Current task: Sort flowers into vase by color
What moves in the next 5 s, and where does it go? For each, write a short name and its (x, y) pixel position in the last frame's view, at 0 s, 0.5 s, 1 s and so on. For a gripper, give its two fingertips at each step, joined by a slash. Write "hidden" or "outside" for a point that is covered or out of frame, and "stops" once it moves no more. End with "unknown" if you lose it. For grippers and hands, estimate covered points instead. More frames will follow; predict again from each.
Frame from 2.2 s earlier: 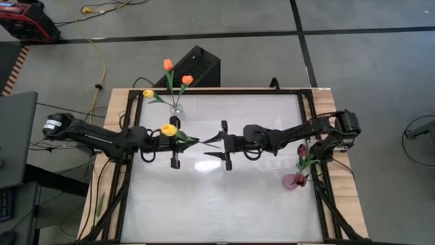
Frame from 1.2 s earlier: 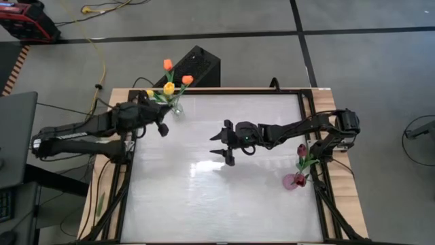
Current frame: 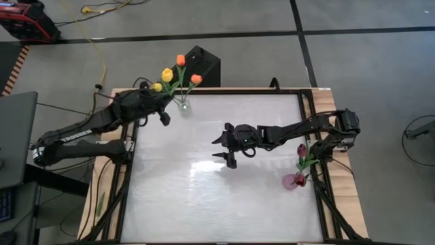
yellow tulip: (171, 85) (171, 101) (166, 99) (166, 96) (168, 94) (168, 94) (168, 93) (171, 92) (175, 91) (179, 91) (181, 95)
robot's left gripper: (174, 95)/(174, 95) (181, 114)/(181, 114) (175, 104)/(175, 104) (172, 100)/(172, 100) (173, 99)/(173, 99) (173, 97)/(173, 97) (174, 98)/(174, 98) (173, 97)/(173, 97) (173, 98)/(173, 98) (181, 102)/(181, 102) (181, 103)/(181, 103)
robot's right gripper: (212, 154)/(212, 143) (212, 153)/(211, 142) (212, 154)/(211, 142) (211, 153)/(211, 142) (211, 153)/(211, 141) (211, 153)/(211, 141) (211, 153)/(210, 141) (212, 153)/(209, 139) (214, 142)/(212, 128) (216, 137)/(215, 123) (222, 132)/(221, 118)

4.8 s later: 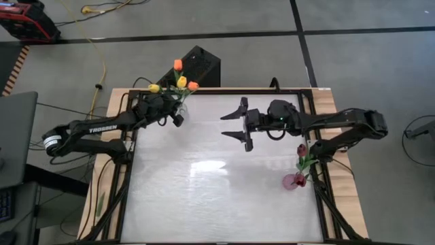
yellow tulip: (181, 91) (181, 103) (179, 110) stops
robot's left gripper: (181, 103)/(181, 103) (179, 101)/(182, 104) (176, 112)/(179, 117) (178, 123)/(179, 130) (173, 140)/(171, 147) (178, 145)/(177, 152) (178, 147)/(177, 154) (178, 147)/(176, 153) (173, 139)/(173, 145) stops
robot's right gripper: (221, 133)/(220, 118) (222, 133)/(221, 119) (222, 131)/(221, 117) (223, 129)/(222, 116) (237, 144)/(236, 132) (251, 131)/(252, 119) (259, 127)/(262, 118) (265, 134)/(266, 125) (270, 137)/(272, 127) (272, 133)/(274, 124) (272, 134)/(272, 130)

